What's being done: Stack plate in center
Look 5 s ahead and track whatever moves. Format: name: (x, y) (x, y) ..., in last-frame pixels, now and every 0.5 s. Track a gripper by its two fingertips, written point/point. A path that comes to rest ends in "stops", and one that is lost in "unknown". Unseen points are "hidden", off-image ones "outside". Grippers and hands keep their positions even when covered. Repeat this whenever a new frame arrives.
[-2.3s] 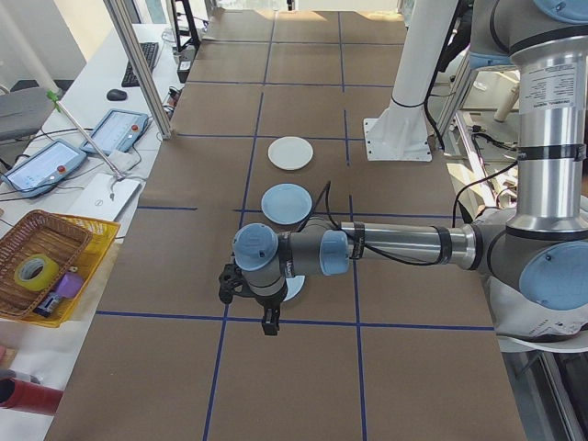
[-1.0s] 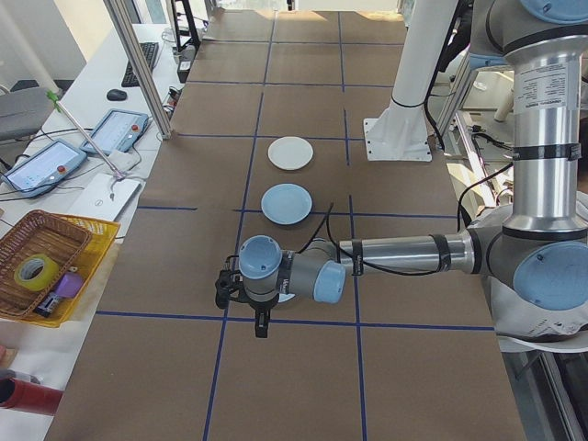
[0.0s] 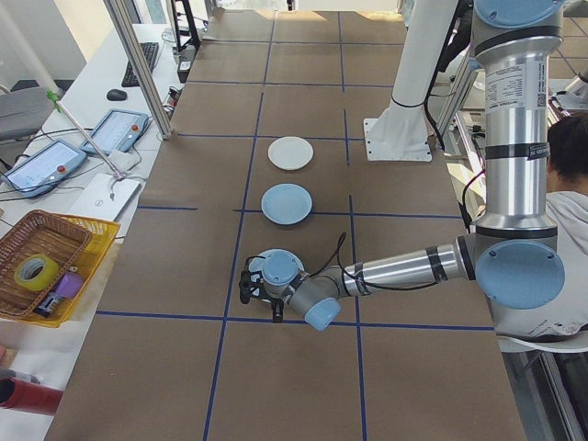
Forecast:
light blue plate: (277, 275) (277, 275) (275, 261) (273, 246) (273, 230) (280, 215) (286, 203) stops
gripper: (277, 322)/(278, 303) (278, 318)/(279, 304) (277, 303)/(278, 291) (275, 286)/(276, 276) (275, 269)/(276, 260) (280, 246)/(281, 238) (284, 226)/(285, 218) (284, 211)/(284, 201) (284, 196)/(284, 185) (289, 187)/(288, 177) (295, 181)/(293, 171)

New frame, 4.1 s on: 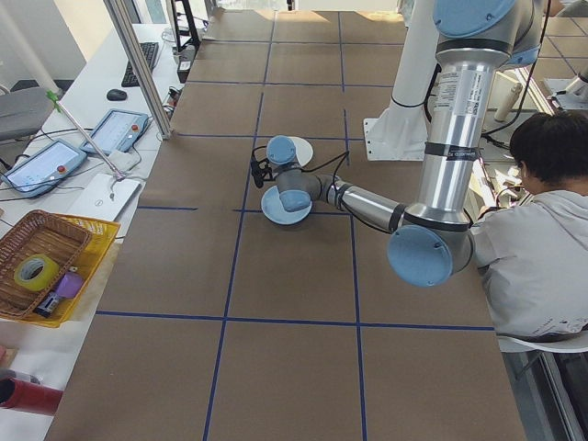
white plate: (290, 152) (290, 152) (290, 152) (290, 152) (290, 153) (290, 154) (290, 155) (290, 165) (292, 183) (292, 195) (289, 199)
gripper: (284, 193)/(284, 182) (290, 186)/(289, 176) (296, 179)/(294, 170) (300, 174)/(298, 166) (299, 172)/(298, 168) (298, 175)/(297, 170) (297, 178)/(296, 173) (297, 188)/(296, 184) (296, 208)/(296, 203) (294, 220)/(294, 215) (290, 224)/(290, 218)

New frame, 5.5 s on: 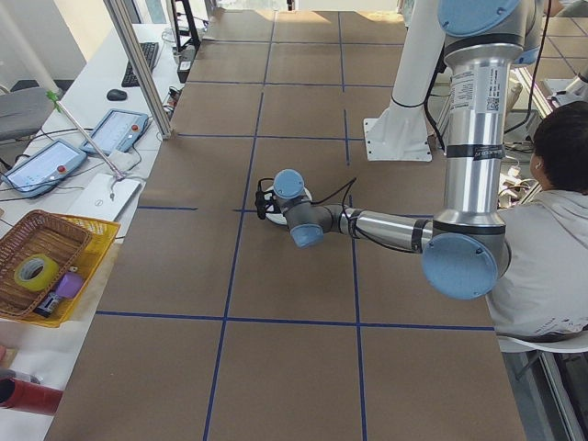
gripper: (288, 228)/(288, 218) (283, 242)/(284, 230) (274, 277)/(275, 264) (262, 324)/(265, 310) (260, 335)/(263, 321) (262, 333)/(265, 320) stops

